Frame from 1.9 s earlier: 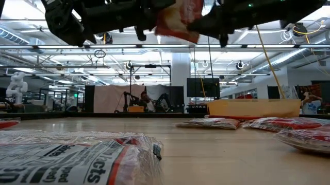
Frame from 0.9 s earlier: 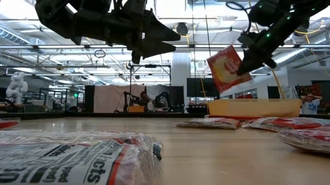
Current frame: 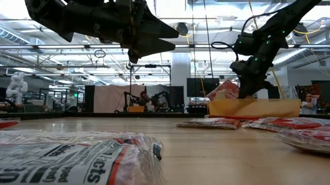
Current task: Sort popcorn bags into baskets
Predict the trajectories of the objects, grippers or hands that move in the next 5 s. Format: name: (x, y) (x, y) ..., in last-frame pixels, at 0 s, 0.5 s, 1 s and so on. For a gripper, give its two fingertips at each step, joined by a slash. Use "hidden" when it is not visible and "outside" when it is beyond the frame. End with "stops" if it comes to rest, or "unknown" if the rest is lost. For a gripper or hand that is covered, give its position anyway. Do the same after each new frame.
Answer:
red popcorn bag: (230, 100) (235, 105) (238, 109) stops
red popcorn bag: (209, 123) (209, 123) (209, 123) (209, 123) (209, 123) (209, 123) (209, 123) (209, 123) (209, 123) (210, 123) (203, 110)
robot's left gripper: (175, 47)/(178, 35) (175, 47)/(178, 36) (173, 53)/(176, 42) (173, 53)/(176, 42) (173, 54)/(176, 44) (170, 59)/(173, 50) (146, 87)/(146, 85) (183, 103)/(186, 113) (189, 110)/(191, 126) (190, 120)/(190, 131) (186, 108)/(186, 108)
robot's right gripper: (240, 101)/(241, 101) (237, 99)/(243, 100) (235, 86)/(240, 86) (239, 105)/(241, 105) (237, 115)/(237, 115) (224, 92)/(225, 92) (205, 62)/(205, 63) (229, 74)/(229, 75) (234, 77)/(233, 77) (225, 74)/(225, 75) (219, 59)/(219, 60)

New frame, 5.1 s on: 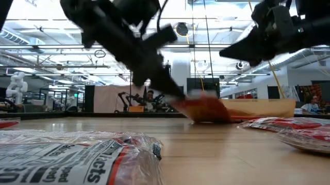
red popcorn bag: (202, 108) (190, 89) (183, 91) (185, 90) (193, 81) (217, 64) (235, 71) (248, 80) (252, 91) (252, 101) (252, 108)
robot's left gripper: (184, 98)/(184, 98) (175, 60)/(175, 60) (172, 66)/(172, 66) (175, 62)/(175, 62) (177, 58)/(179, 56) (169, 62)/(176, 59) (172, 56)/(177, 53) (173, 50)/(178, 45) (173, 47)/(177, 43) stops
robot's right gripper: (219, 55)/(219, 55) (210, 54)/(210, 54) (211, 71)/(210, 69) (192, 88)/(194, 86) (200, 77)/(200, 78) (224, 54)/(224, 54) (243, 59)/(243, 59) (247, 75)/(247, 75) (252, 80)/(253, 80) (254, 82)/(255, 83) (248, 83)/(252, 84)

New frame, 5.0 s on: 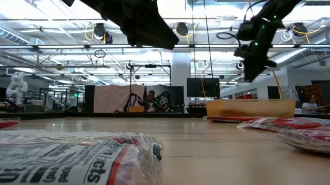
red popcorn bag: (5, 123) (5, 123) (5, 123) (5, 123) (5, 123) (5, 123) (4, 123) (1, 124) (5, 124) (9, 123) (24, 123)
robot's left gripper: (173, 47)/(177, 42) (173, 50)/(178, 46) (173, 50)/(178, 46) (171, 54)/(175, 50) (101, 97)/(101, 100) (16, 112)/(3, 115) outside outside (41, 112)/(38, 114) outside outside
robot's right gripper: (245, 82)/(249, 83) (228, 102)/(230, 102) (248, 108)/(248, 108) (228, 91)/(228, 91) (213, 78)/(213, 78) (220, 85)/(220, 85) (236, 58)/(236, 59) (230, 36)/(230, 36) (232, 40)/(231, 40) (234, 42)/(234, 43) (234, 42)/(234, 42)

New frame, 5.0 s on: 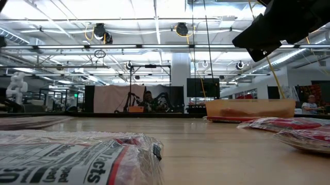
red popcorn bag: (26, 123) (45, 126) (56, 122) (78, 112) (115, 101) (146, 95) (156, 87) (153, 57) (142, 18) hidden hidden
robot's left gripper: outside outside outside (10, 119)/(9, 120) (76, 93)/(76, 93) (106, 87)/(106, 87) (117, 60)/(115, 53) (118, 36)/(120, 22) (134, 42)/(133, 16) outside outside
robot's right gripper: (234, 41)/(234, 42) (234, 40)/(234, 40) (237, 38)/(237, 38) (206, 9)/(206, 9) (147, 41)/(150, 41) (150, 88)/(153, 79) (167, 92)/(167, 90) (187, 54)/(186, 53) outside outside outside

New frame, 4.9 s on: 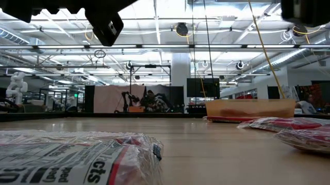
red popcorn bag: hidden hidden (115, 9) (124, 14) (135, 14) (149, 7) (161, 12) (168, 23) (172, 35) (187, 52) (208, 69)
robot's left gripper: outside outside (138, 14)/(137, 12) (134, 21)/(134, 19) outside outside (160, 12)/(160, 10) (162, 17)/(163, 15) (161, 22)/(163, 16) (148, 51)/(157, 43) (146, 67)/(152, 62)
robot's right gripper: outside outside outside (190, 13)/(186, 7) (178, 20)/(185, 28) outside/(200, 14) (190, 9)/(190, 25) (182, 23)/(182, 32) (181, 35)/(181, 36) (202, 51)/(202, 51) (223, 65)/(224, 65)

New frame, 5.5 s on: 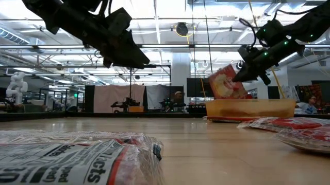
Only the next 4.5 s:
red popcorn bag: (228, 86) (225, 99) (235, 107) stops
popcorn bag with nutrition label: (75, 160) (75, 160) (75, 160) (75, 160) (75, 160) (75, 160) (96, 147) (120, 134) (129, 132) (139, 129)
robot's left gripper: (145, 67)/(149, 63) (145, 64)/(148, 58) (148, 58)/(152, 51) (148, 59)/(151, 52) (106, 78)/(99, 67) (6, 63)/outside outside (63, 120)/(43, 124) (48, 106)/(2, 110) (61, 140)/(40, 153)
robot's right gripper: (233, 81)/(233, 81) (234, 95)/(234, 95) (235, 98)/(239, 100) (224, 95)/(229, 97) (205, 67)/(206, 70) (206, 51)/(206, 55) (203, 52)/(203, 57) (203, 66)/(202, 70) (204, 65)/(203, 69) (209, 66)/(208, 70)

